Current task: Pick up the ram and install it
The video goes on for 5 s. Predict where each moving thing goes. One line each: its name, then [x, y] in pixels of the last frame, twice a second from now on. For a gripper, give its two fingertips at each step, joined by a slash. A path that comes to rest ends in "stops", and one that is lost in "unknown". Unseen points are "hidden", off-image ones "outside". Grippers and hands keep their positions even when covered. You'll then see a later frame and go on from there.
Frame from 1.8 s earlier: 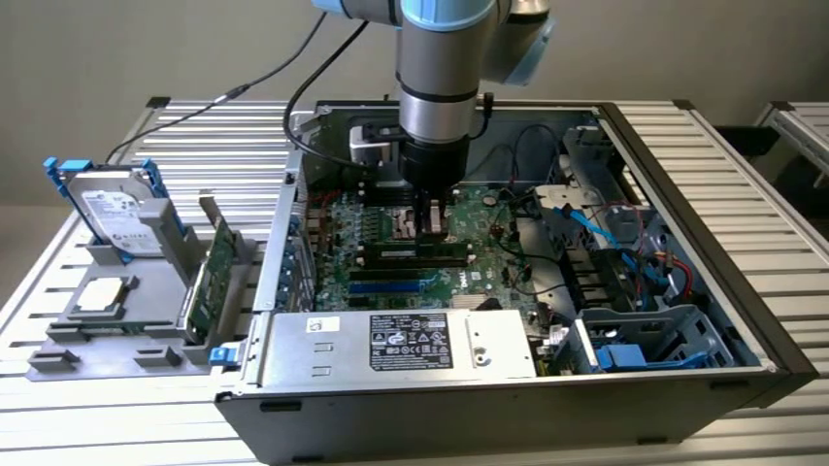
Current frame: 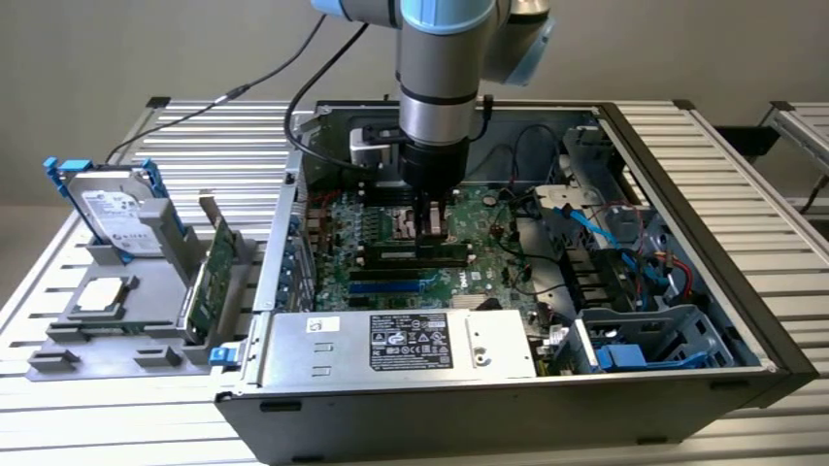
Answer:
gripper: [423, 252]/[424, 254] [423, 252]/[423, 255] [423, 253]/[423, 255] [422, 248]/[424, 260] [421, 243]/[424, 259] [420, 238]/[423, 254] [419, 234]/[422, 250] [419, 236]/[421, 246] stops

